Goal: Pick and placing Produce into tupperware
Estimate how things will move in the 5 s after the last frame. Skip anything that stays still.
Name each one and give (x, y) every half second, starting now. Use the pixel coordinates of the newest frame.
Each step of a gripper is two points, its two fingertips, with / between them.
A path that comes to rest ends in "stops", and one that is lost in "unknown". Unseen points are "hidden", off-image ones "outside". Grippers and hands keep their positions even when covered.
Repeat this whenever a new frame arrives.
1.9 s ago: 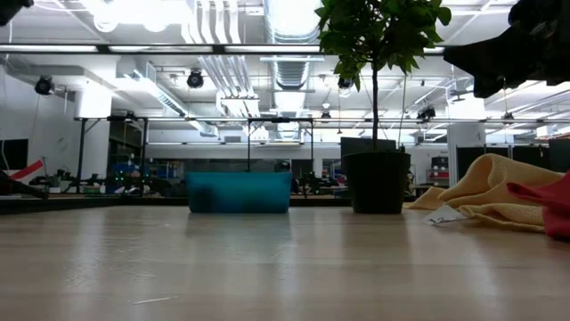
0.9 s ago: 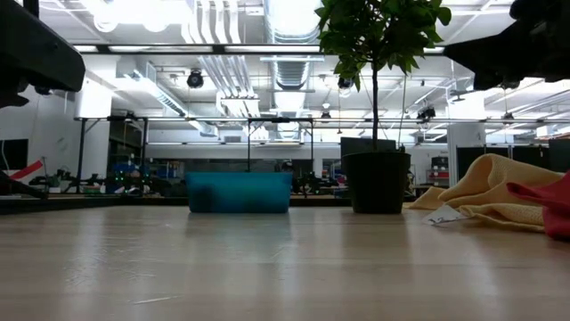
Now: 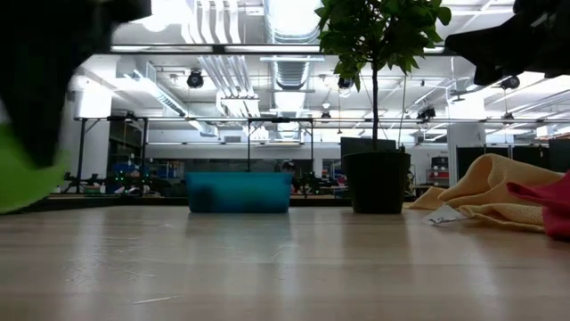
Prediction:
green round fruit: (14, 162) (157, 109) (247, 95) (258, 140) (260, 162) (262, 166) (265, 187) (261, 193) stops
robot's left gripper: outside/(26, 174) (188, 89)/(212, 80) (266, 70)/(279, 66) (258, 125)/(268, 127) (259, 148)/(265, 152) (261, 152)/(264, 156) (264, 149)/(267, 155) (296, 61)/(288, 49) (251, 9)/(251, 5) (173, 2)/(173, 2) (135, 33)/(135, 33)
robot's right gripper: (444, 42)/(444, 42) (444, 41)/(444, 41) (445, 39)/(445, 39) (445, 33)/(445, 33) (447, 26)/(447, 26) (449, 18)/(449, 18) (449, 16)/(449, 16) (449, 16)/(449, 16) (447, 23)/(447, 23) stops

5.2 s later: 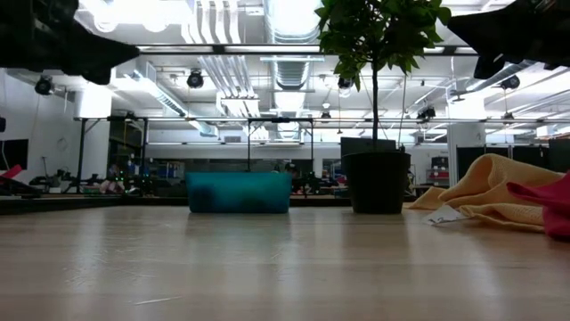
robot's left gripper: (135, 52)/(135, 52) (141, 79)/(141, 79) (142, 81)/(142, 81) (143, 83)/(143, 83) (143, 84)/(143, 84) (143, 87)/(143, 87) (138, 84)/(138, 84) (133, 83)/(133, 83) (134, 77)/(134, 77) stops
robot's right gripper: (446, 24)/(446, 24) (443, 35)/(443, 35) (454, 47)/(454, 47) (433, 85)/(433, 85) (443, 84)/(443, 84) (460, 70)/(460, 70) stops

